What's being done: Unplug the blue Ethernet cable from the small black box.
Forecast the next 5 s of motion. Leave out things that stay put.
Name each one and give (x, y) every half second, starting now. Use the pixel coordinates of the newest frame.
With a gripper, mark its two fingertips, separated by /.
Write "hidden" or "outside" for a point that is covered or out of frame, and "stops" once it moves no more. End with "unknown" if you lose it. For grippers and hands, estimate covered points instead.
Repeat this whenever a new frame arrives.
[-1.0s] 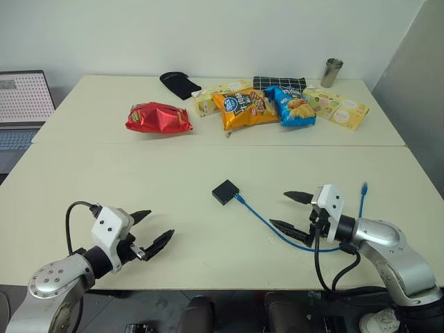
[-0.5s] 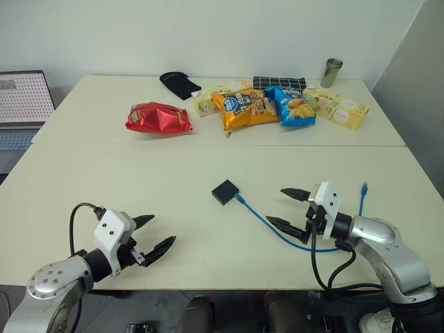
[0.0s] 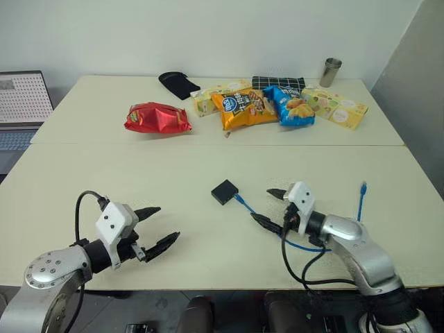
small black box: (225, 192) (225, 192) (221, 196) (213, 193) (198, 205) (194, 207) (192, 207) (200, 216) (201, 216) (201, 216) (202, 222)
blue Ethernet cable: (310, 226) (310, 226) (309, 226) (305, 216) (298, 212) (296, 212) (296, 212) (301, 217) (302, 217) (302, 217) (303, 221)
left gripper: (161, 208)/(180, 232) (165, 200)/(183, 225) (166, 199)/(183, 223) (176, 195)/(190, 212) (192, 198)/(201, 213) (196, 205)/(198, 210) (194, 206)/(196, 211) (202, 215)/(204, 222) (203, 216)/(205, 223) (203, 216)/(205, 223) (204, 222)/(205, 229)
right gripper: (266, 190)/(250, 213) (248, 189)/(231, 205) (236, 197)/(233, 201) (228, 186)/(228, 191) (213, 191)/(214, 198) (210, 192)/(211, 200) (221, 198)/(226, 223) (221, 198)/(218, 217) (219, 201)/(215, 220) (216, 204)/(215, 213) (217, 212)/(216, 217)

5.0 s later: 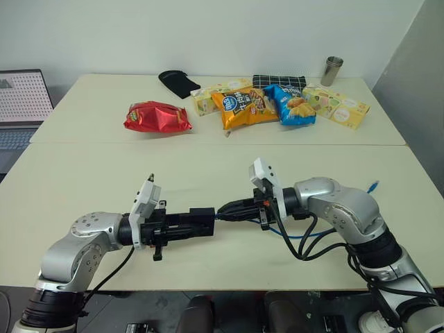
small black box: (202, 222) (199, 223) (201, 220) (203, 218) (203, 219) (203, 225) (186, 221) (187, 200) (152, 160) (151, 163) (152, 168)
blue Ethernet cable: (303, 221) (302, 221) (302, 219) (302, 218) (303, 219) (304, 221) (314, 218) (323, 203) stops
left gripper: (204, 222)/(205, 229) (202, 223)/(203, 230) (203, 219)/(204, 226) (204, 218)/(205, 225) (204, 218)/(205, 225) (205, 224)/(205, 231) (189, 220)/(190, 227) (189, 200)/(192, 205) (153, 159)/(157, 163) (139, 173)/(152, 179) (124, 191)/(147, 200)
right gripper: (217, 212)/(216, 217) (225, 198)/(223, 212) (218, 205)/(214, 220) (216, 207)/(213, 222) (219, 210)/(216, 216) (220, 216)/(218, 223) (241, 197)/(239, 201) (258, 166)/(255, 170) (239, 166)/(230, 196) (236, 171)/(225, 199) (251, 170)/(237, 194)

